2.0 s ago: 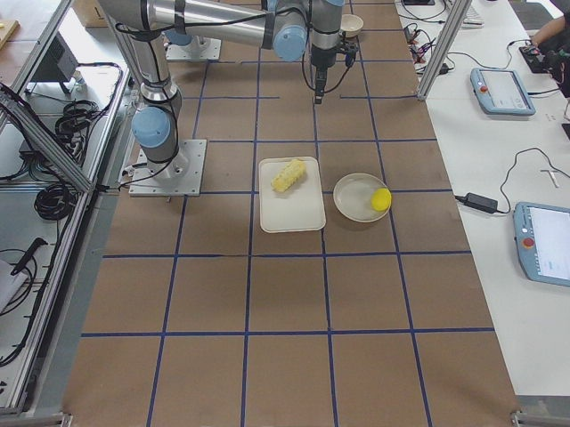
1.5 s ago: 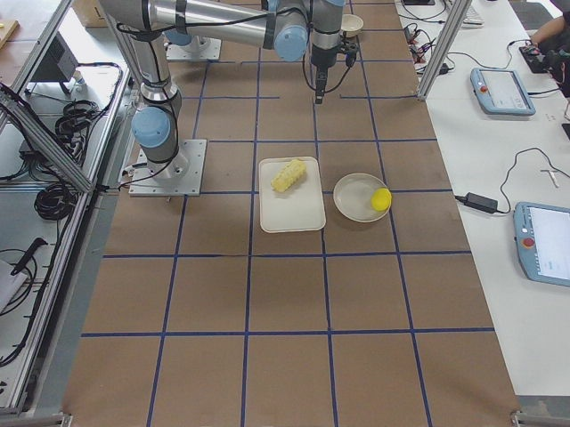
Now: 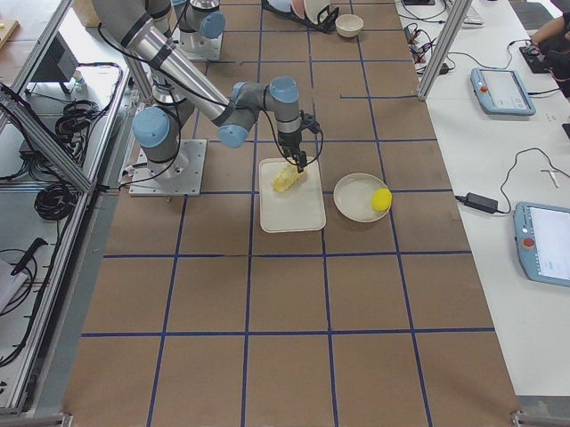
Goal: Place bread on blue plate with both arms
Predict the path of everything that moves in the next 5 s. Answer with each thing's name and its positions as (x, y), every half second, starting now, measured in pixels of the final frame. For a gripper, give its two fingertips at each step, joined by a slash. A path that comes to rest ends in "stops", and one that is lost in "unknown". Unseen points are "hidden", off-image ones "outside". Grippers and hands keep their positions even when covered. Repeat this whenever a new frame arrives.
yellow bread: (289, 175) (289, 176) (288, 177) (288, 177) (288, 177) (295, 164) (301, 150) (308, 131) (315, 110) (321, 90) (320, 93)
blue plate: (280, 3) (280, 3) (280, 3) (280, 3) (280, 3) hidden hidden hidden hidden (295, 42) (305, 66)
robot's left gripper: outside outside outside outside outside outside outside outside outside (296, 17)/(296, 17) (310, 55)/(310, 55)
robot's right gripper: (289, 157)/(301, 171) (279, 163)/(289, 179) (279, 165)/(291, 179) (282, 165)/(296, 179) (288, 166)/(302, 179) (294, 170)/(300, 176) (308, 150)/(310, 152) (319, 124)/(320, 127) (334, 95)/(335, 97) (329, 91)/(329, 93) (324, 94)/(325, 96)

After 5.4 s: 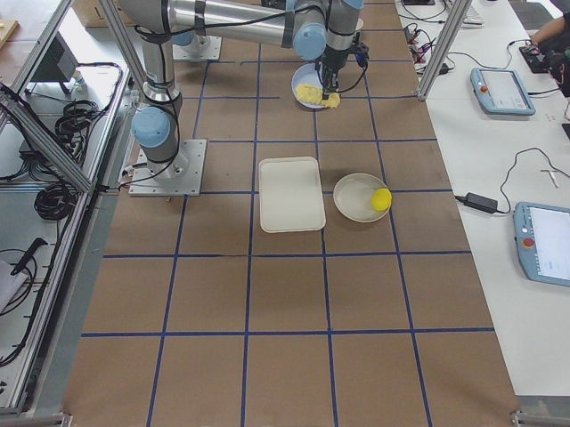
yellow bread: (318, 95) (319, 94) (322, 90) (324, 87) stops
robot's left gripper: (314, 68)/(315, 69) (318, 53)/(322, 55) (306, 15)/(311, 21) outside outside outside outside outside stops
robot's right gripper: (324, 97)/(324, 99) (325, 95)/(325, 97) (331, 82)/(331, 83) (332, 81)/(332, 83) (333, 85)/(333, 87) (337, 77)/(338, 90) (341, 74)/(343, 89) (338, 92)/(344, 107) stops

